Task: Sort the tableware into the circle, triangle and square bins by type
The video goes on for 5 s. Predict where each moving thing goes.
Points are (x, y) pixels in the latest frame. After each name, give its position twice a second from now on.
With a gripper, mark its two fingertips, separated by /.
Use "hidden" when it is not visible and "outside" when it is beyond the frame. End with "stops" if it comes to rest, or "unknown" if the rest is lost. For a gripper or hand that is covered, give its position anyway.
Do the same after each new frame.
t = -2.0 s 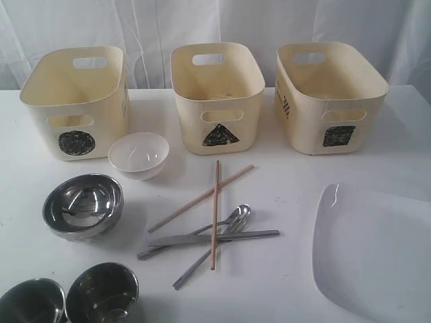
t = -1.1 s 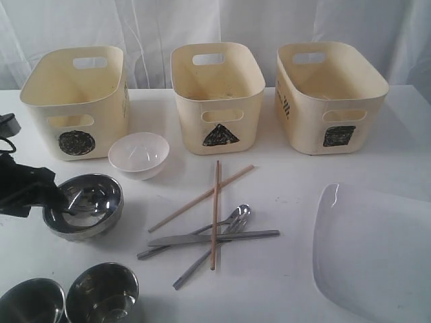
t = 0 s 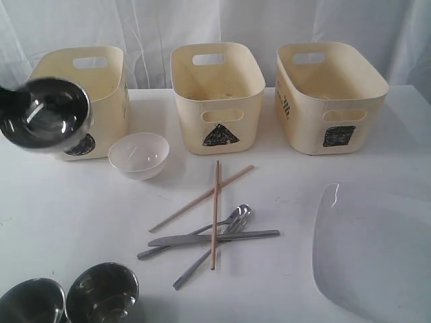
steel bowl: (46, 115) (3, 29) (67, 64) (71, 104) (75, 110) stops
white bowl: (139, 156) (139, 156) (139, 156) (139, 156) (139, 156) (139, 156) (140, 159) (132, 143) (79, 47) (73, 53) (75, 92)
robot's left gripper: (18, 112)/(26, 110) outside (40, 52)/(48, 53) (28, 57)/(63, 61) (19, 100)/(54, 92) (72, 168)/(102, 148) (107, 167)/(132, 149) (127, 172)/(131, 170) (46, 6)/(52, 4) (45, 43)/(51, 43) (44, 63)/(77, 68)

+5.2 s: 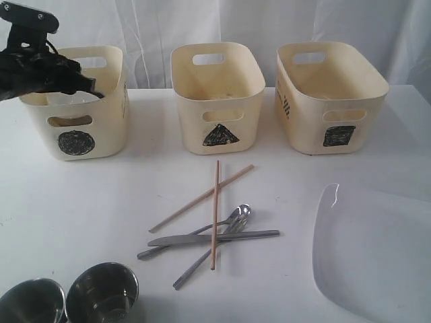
steel mug: (32, 312) (32, 312) (32, 312) (31, 310) (30, 307) (26, 318) (26, 322) (28, 322) (28, 279) (42, 132) (60, 25)
robot's left gripper: (47, 61)/(86, 67) (73, 84)/(105, 96) (34, 257)/(65, 263) (13, 264)/(47, 276) (14, 247)/(39, 270) (1, 272)/(24, 297) (2, 296)/(25, 320) (8, 308)/outside (17, 313)/(20, 318) (24, 21)/(31, 25) outside

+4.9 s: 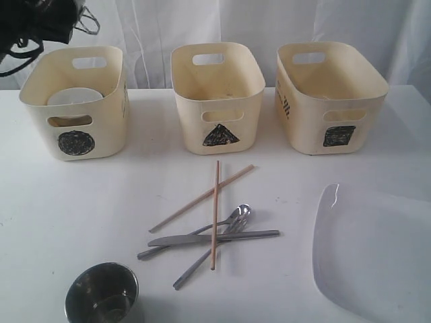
steel mug: (57, 19) (73, 51) (75, 85) stops
steel mug: (104, 299) (104, 299) (104, 299) (104, 299) (101, 303) (96, 311) (92, 317) (91, 299) (87, 200) (72, 61) (77, 32)
robot's left gripper: outside (63, 39)/(69, 40) (62, 73)/(93, 77) (52, 67)/(83, 64) (89, 237)/(109, 245) (109, 265)/(123, 279) (98, 252)/(107, 273) (81, 288)/(93, 315) (84, 135)/(91, 140) outside (70, 32)/(77, 33)

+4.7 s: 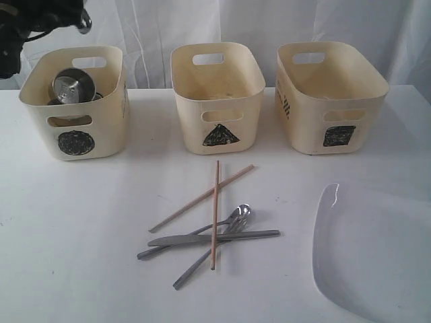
steel mug: (74, 87) (74, 87) (63, 90) stops
steel mug: (66, 5) (85, 50) (93, 79) (93, 84) stops
robot's left gripper: outside (71, 39)/(83, 42) (58, 28)/(84, 33) (43, 23)/(46, 23) outside outside outside outside outside outside outside

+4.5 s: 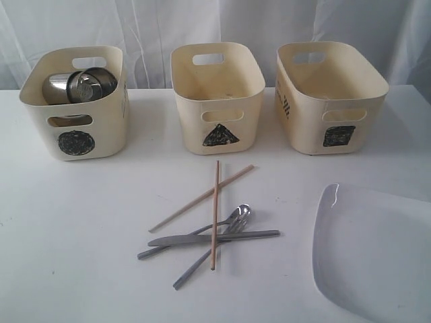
robot's right gripper: outside outside outside outside outside (290, 137)/(290, 137) outside (418, 192)/(418, 192) (399, 193)/(399, 193) (225, 204)/(226, 203) (175, 187)/(201, 180)

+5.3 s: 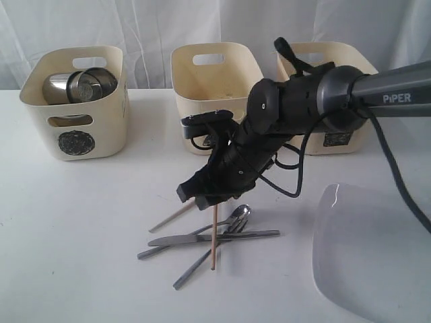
wooden chopstick: (215, 215) (208, 203) (201, 191) (189, 141) (183, 51) (224, 47) (220, 83) (218, 117) stops
robot's right gripper: (198, 205)/(219, 196) (208, 215)/(224, 209) (211, 202)/(214, 201) (155, 131)/(159, 131) (180, 45)/(184, 46) (229, 37)/(232, 38) (213, 42)/(235, 45) (183, 77)/(190, 76) (251, 181)/(251, 181) (252, 250)/(260, 228) (246, 255)/(244, 225)

